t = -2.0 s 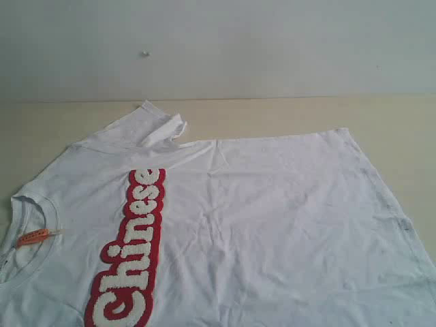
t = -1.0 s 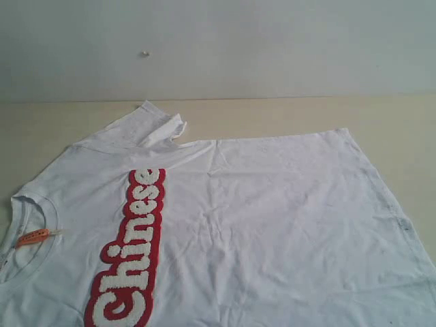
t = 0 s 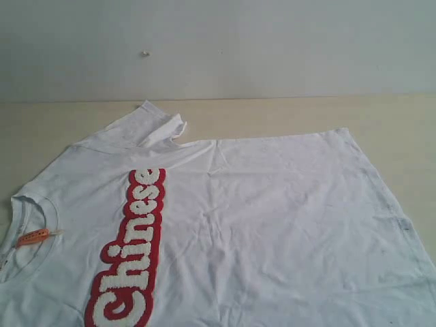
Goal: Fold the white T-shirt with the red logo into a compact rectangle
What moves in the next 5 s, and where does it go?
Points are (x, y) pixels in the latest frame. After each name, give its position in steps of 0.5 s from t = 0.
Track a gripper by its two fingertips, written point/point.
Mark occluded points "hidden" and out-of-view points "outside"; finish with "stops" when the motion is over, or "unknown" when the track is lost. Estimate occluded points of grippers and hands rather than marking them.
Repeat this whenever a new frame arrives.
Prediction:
robot's left gripper: outside (43, 132)/(44, 132) outside (2, 212)/outside (19, 213)/outside (8, 211)/outside (6, 213)/outside (8, 218)/outside (10, 221)/outside (21, 223)/outside (29, 225)/outside
robot's right gripper: outside (418, 56)/(419, 56) (404, 189)/(410, 158) (414, 209)/(412, 167) (405, 211)/(398, 168) (402, 217)/(392, 175) (399, 216)/(387, 176) (402, 219)/(389, 180) (402, 228)/(389, 189) stops

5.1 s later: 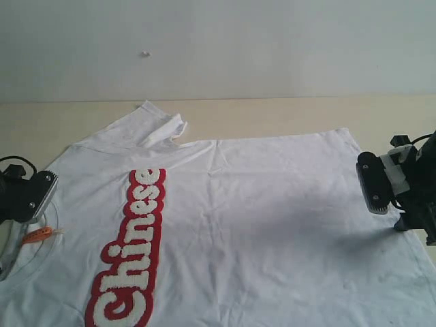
robot's left gripper: (29, 225)/outside (29, 226)/outside (29, 226)/outside (30, 224)/(1, 277) (31, 224)/(1, 277) (32, 223)/(3, 275) (33, 222)/(5, 275) (35, 220)/(11, 273) (36, 219)/(12, 272) (37, 220)/(11, 273) (38, 225)/(11, 277)
robot's right gripper: (401, 231)/(388, 192) (402, 239)/(390, 208) (388, 223)/(384, 194) (397, 244)/(395, 211) (389, 231)/(389, 193) (399, 198)/(401, 158) (404, 207)/(404, 169) (399, 228)/(389, 194) (402, 236)/(386, 203) stops

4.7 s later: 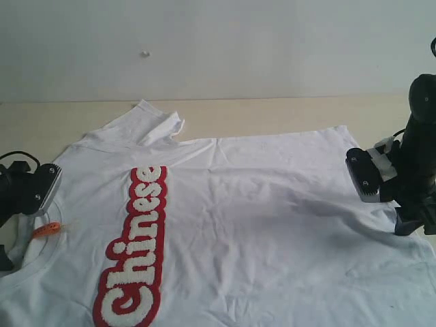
white T-shirt with red logo: (215, 232) (215, 232) (215, 232) (215, 231) (215, 231) (215, 231) (201, 214) (176, 168) (183, 112) (184, 97) (185, 117)
robot's left gripper: (38, 223)/(11, 275) (38, 225)/(11, 277) (33, 245)/(31, 248) (27, 245)/(26, 249) (27, 245)/(26, 249) (27, 245)/(26, 248) (20, 218)/(19, 221) outside outside outside outside
robot's right gripper: (402, 235)/(386, 202) (399, 235)/(384, 202) (391, 235)/(379, 203) (387, 235)/(376, 203) (387, 233)/(378, 207) (393, 221)/(391, 218) (400, 173)/(399, 169) (430, 89)/(430, 85) outside outside outside

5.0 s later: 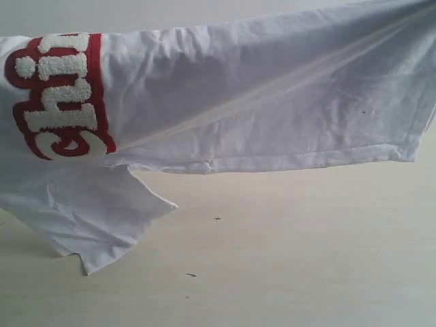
white T-shirt with red logo: (185, 117) (187, 117) (183, 144) (182, 160) (188, 154) (190, 144) (189, 130) (187, 109) (181, 107) (172, 180) (161, 177)
robot's left gripper: outside outside outside (36, 96)/(36, 98) (31, 111)/(32, 113) (45, 99)/(46, 100) outside outside outside outside outside
robot's right gripper: outside outside (435, 65)/outside (342, 91)/(343, 88) (359, 90)/(361, 88) (353, 84)/(356, 82) (376, 42)/(379, 40) outside outside (428, 69)/(432, 67) (359, 98)/(361, 96)

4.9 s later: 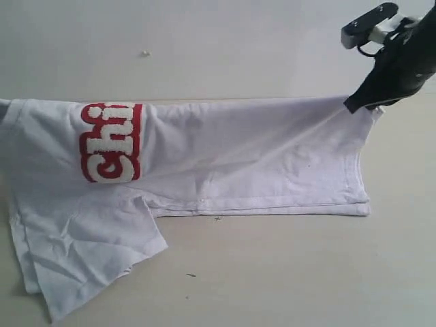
white T-shirt with red logo: (162, 178) (155, 173) (149, 168) (151, 168) (153, 169) (156, 169) (158, 170) (157, 172) (152, 180) (152, 183) (151, 185)
robot's left gripper: outside (2, 110)/(15, 122) outside/(9, 101) outside/(12, 108) outside/(4, 98) outside/(8, 94) (81, 163)/(95, 170) (83, 232)/(84, 232) (74, 255)/(74, 256) (93, 184)/(93, 184) (97, 160)/(97, 160)
robot's right gripper: (369, 103)/(371, 101) (332, 92)/(344, 82) (340, 73)/(349, 71) (315, 136)/(316, 136) (322, 142)/(322, 142) (323, 143)/(323, 143) (328, 146)/(328, 146) (331, 140)/(331, 140) (340, 136)/(340, 136) (310, 143)/(310, 143) (302, 154)/(302, 154)

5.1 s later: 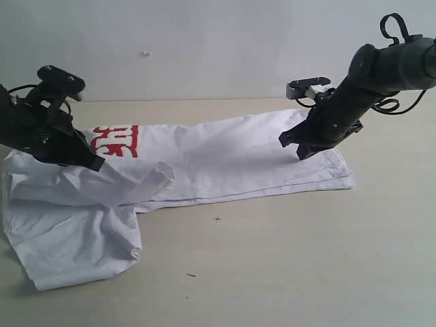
robot's left gripper: (92, 155)/(92, 155) (68, 123)/(98, 129) (124, 193)/(135, 222) (133, 179)/(141, 197) (130, 141)/(136, 153) (126, 163)/(134, 171) (129, 183)/(145, 202) (129, 192)/(134, 202) (131, 161)/(137, 170) (94, 202)/(99, 230) (116, 198)/(124, 225)

